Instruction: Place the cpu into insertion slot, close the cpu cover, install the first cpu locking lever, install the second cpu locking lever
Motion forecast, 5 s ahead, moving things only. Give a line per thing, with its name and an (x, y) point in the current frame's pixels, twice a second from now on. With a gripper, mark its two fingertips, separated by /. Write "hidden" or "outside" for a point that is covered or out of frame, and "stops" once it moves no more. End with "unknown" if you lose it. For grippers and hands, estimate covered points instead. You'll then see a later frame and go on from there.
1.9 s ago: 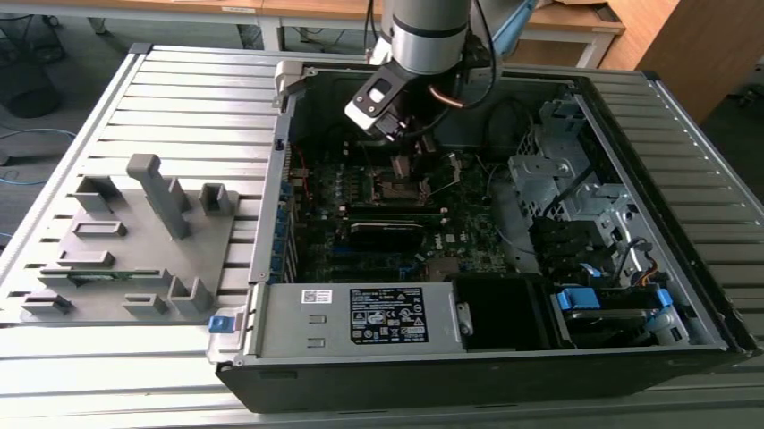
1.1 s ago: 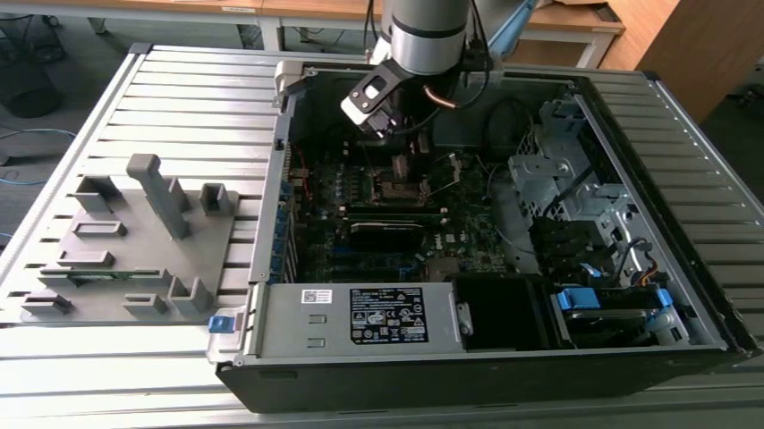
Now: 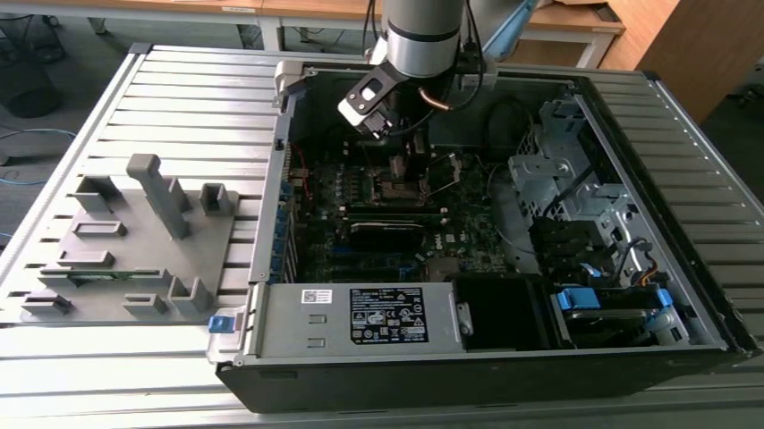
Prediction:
cpu chip: (412, 158) (410, 161) (409, 164) (408, 166) (407, 168) (406, 170) (405, 172) stops

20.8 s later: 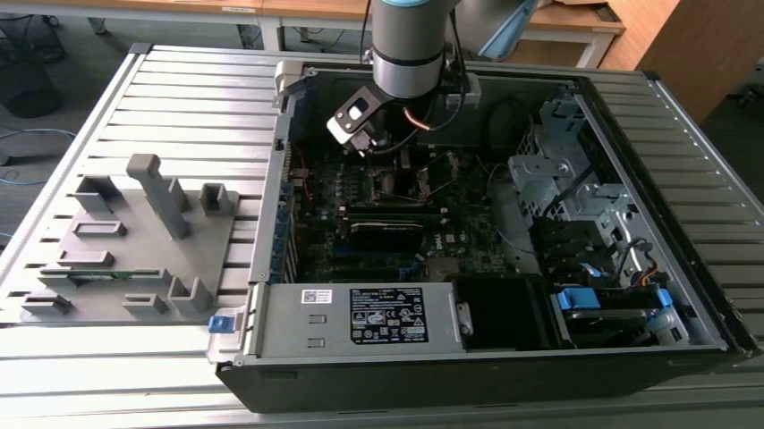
gripper: (404, 193)/(401, 168) (404, 193)/(401, 168) (404, 191)/(401, 170) (403, 186)/(402, 177) (402, 181)/(402, 181) stops

